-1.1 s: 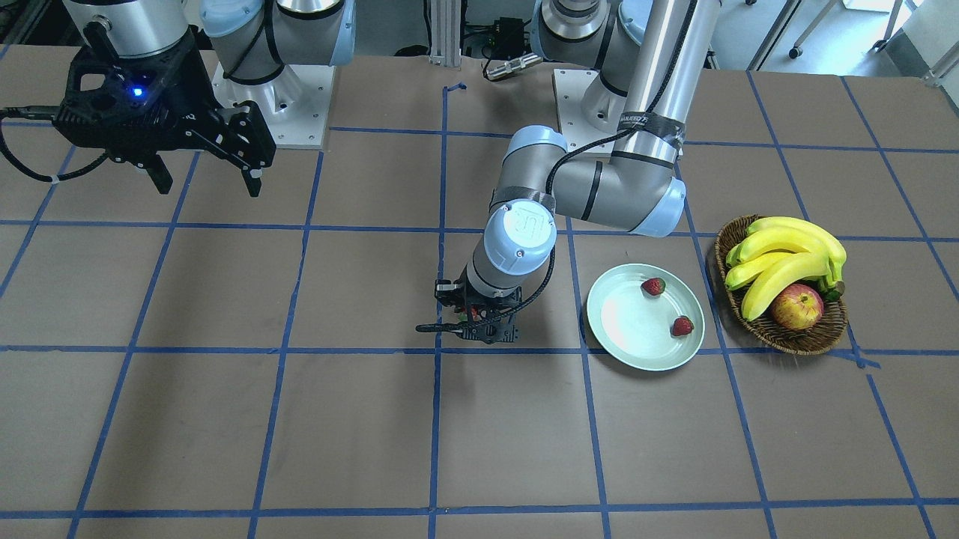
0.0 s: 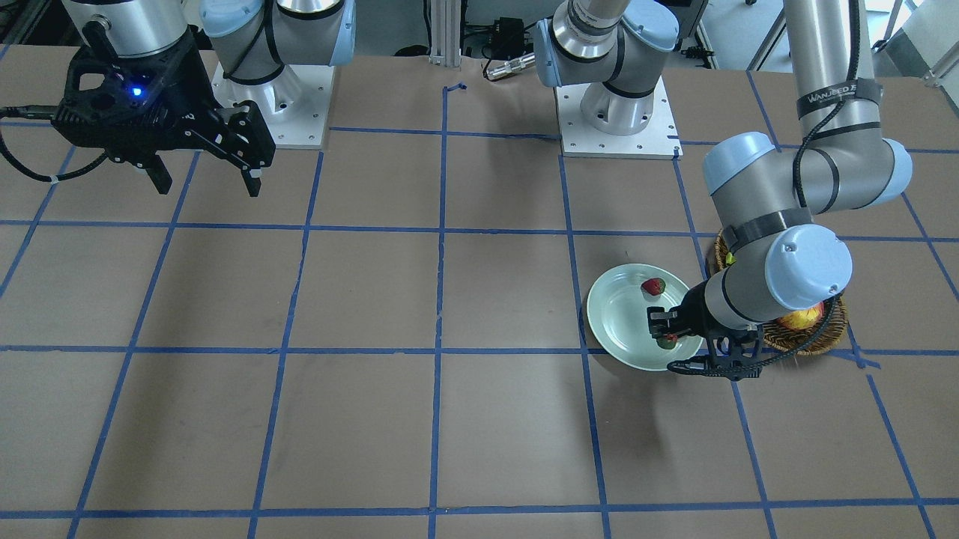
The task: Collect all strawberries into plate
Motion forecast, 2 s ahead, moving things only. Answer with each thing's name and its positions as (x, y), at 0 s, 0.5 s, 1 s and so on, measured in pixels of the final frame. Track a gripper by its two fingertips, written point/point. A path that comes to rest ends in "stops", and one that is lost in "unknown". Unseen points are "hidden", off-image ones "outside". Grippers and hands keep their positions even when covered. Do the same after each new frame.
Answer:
red strawberry: (667, 338) (650, 341) stops
robot's left gripper: (670, 331)/(652, 331) (672, 324)/(641, 327) (699, 315)/(646, 320) (742, 275)/(677, 279) (716, 221)/(643, 218)

